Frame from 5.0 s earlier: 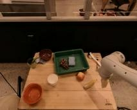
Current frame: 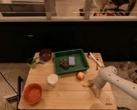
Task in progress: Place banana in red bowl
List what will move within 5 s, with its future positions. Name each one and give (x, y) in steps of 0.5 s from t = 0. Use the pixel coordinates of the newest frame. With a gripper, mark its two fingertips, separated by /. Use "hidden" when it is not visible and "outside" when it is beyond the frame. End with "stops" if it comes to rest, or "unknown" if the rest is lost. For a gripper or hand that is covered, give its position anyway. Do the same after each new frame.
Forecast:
robot's right gripper: (97, 96)/(90, 82) (97, 96)/(90, 82) (98, 96)/(90, 82) (98, 96)/(91, 82) (98, 95)/(91, 82) (97, 95)/(91, 83) (98, 95)/(92, 82) (97, 93)/(92, 84) (96, 89)/(95, 88) (96, 88)/(95, 87) (96, 87)/(96, 86)

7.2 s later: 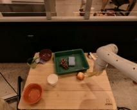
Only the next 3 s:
yellow banana: (92, 74) (93, 72) (94, 70) (91, 71) (83, 73) (75, 74) (71, 76)
robot's right gripper: (96, 74)/(95, 73) (98, 72)/(97, 71) (99, 70)/(98, 69) (97, 70)/(96, 69) (86, 71)/(86, 70) (80, 72)/(80, 71) (74, 73)/(73, 73)

